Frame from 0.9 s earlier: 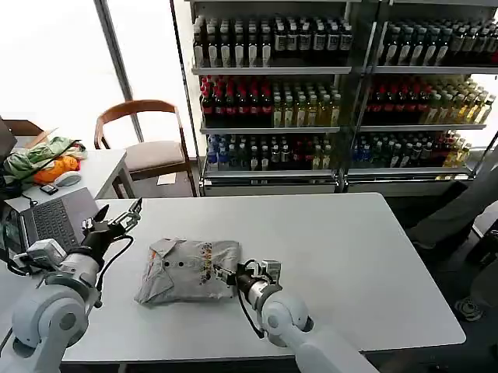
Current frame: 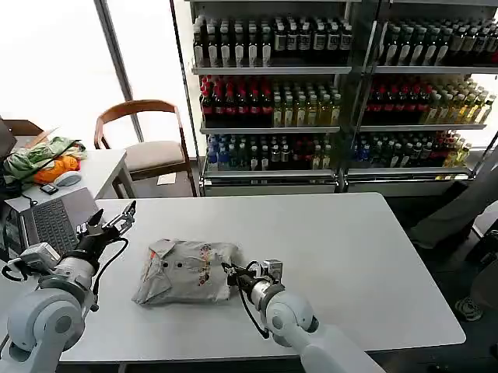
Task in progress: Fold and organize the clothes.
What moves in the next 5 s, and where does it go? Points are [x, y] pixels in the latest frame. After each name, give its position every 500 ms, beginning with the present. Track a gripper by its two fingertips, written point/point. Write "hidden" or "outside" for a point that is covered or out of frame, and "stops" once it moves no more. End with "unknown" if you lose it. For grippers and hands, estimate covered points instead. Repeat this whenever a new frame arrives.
folded gray polo shirt: [187, 271] [214, 271] [230, 271] stops
robot's left gripper: [106, 210]/[134, 203] [107, 212]/[134, 205] [110, 215]/[137, 208] [110, 216]/[138, 209] [105, 223]/[133, 215] [103, 224]/[130, 216] [101, 229]/[129, 221] [104, 244]/[135, 239] [93, 261]/[127, 259] [96, 268]/[131, 268] [95, 269]/[130, 269]
robot's right gripper: [223, 265]/[223, 265] [246, 263]/[246, 263] [263, 263]/[285, 258] [263, 248]/[287, 241] [234, 254]/[257, 244] [234, 260]/[256, 248] [243, 240]/[267, 230] [279, 240]/[306, 231] [294, 262]/[323, 252] [295, 273]/[324, 263] [295, 272]/[324, 262]

